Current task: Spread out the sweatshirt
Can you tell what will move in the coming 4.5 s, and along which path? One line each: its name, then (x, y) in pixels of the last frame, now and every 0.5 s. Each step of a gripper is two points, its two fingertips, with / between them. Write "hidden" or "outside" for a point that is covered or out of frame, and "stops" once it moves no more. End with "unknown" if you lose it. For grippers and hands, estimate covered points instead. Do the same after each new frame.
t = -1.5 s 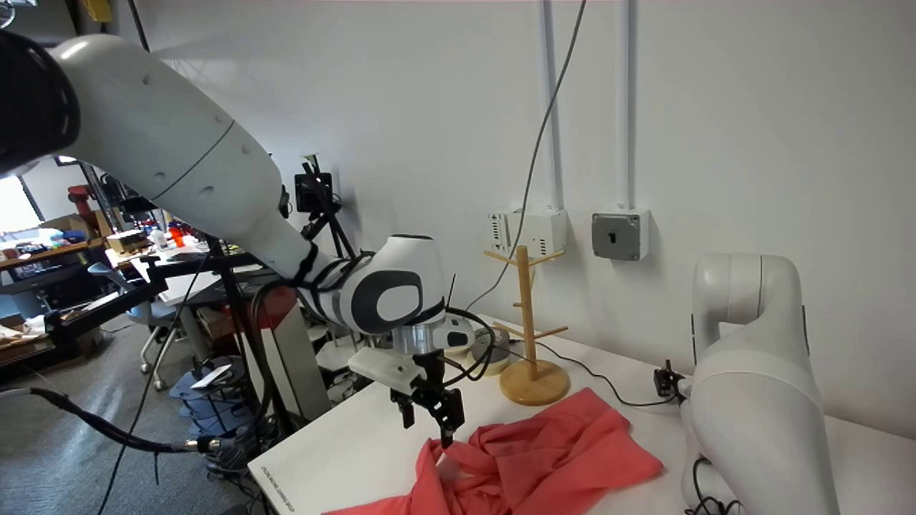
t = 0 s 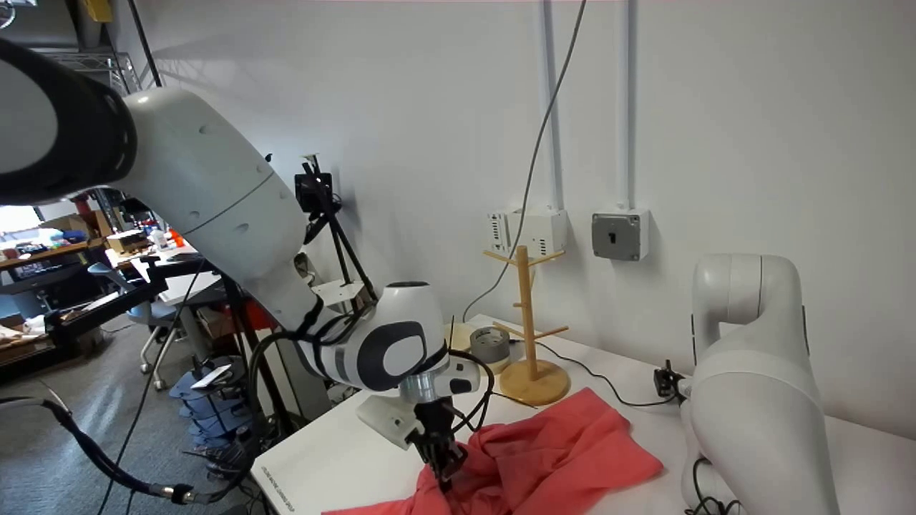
red sweatshirt: (524, 471) (522, 469) (514, 463) (505, 462) stops
gripper: (447, 490)/(445, 489) (430, 456)/(429, 455) (405, 408)/(404, 407) (364, 413)/(363, 412) (372, 410)/(369, 407) (379, 427)/(369, 408) (382, 410)/(366, 386) (376, 412)/(358, 387) (373, 435)/(352, 404) (370, 437)/(349, 405)

